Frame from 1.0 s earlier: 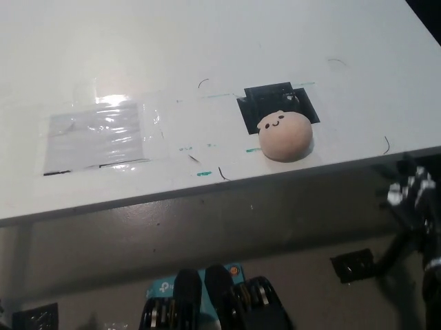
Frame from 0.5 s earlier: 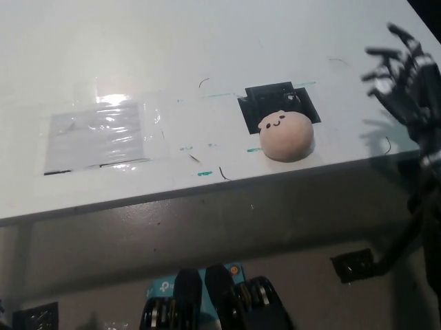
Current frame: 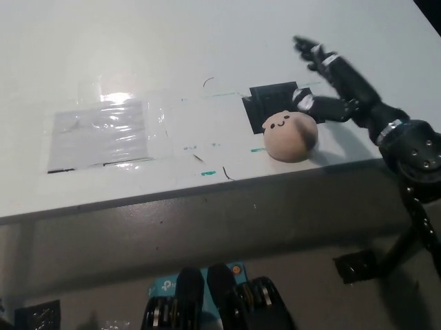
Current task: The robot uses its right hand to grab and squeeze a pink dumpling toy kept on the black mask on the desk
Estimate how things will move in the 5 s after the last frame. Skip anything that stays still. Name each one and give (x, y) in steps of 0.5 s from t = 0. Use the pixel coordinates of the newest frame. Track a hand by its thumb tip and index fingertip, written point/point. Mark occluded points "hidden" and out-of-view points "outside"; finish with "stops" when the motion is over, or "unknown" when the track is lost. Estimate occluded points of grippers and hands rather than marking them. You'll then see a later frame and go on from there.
pink dumpling toy: (287, 136) (287, 136) (287, 133) (267, 135) (280, 133) (291, 99) (295, 86) (283, 106) (284, 114) (284, 122) (286, 127)
right robot hand: (295, 99)/(295, 39) (278, 148)/(296, 93) (276, 148)/(291, 102) (257, 140)/(272, 110) (268, 134)/(287, 109) (278, 104)/(292, 76) (282, 92)/(291, 62) (272, 115)/(278, 79) (272, 129)/(278, 82) (266, 136)/(273, 81) (274, 150)/(283, 77)

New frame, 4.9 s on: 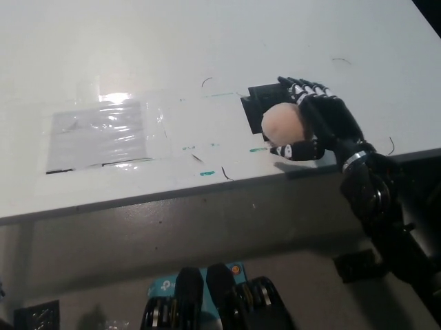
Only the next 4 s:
pink dumpling toy: (287, 126) (283, 132) (277, 137) stops
right robot hand: (271, 151)/(278, 78) (288, 146)/(300, 71) (367, 170)/(367, 126) (381, 216)/(380, 186) (380, 232)/(378, 209) (376, 230)/(372, 208) stops

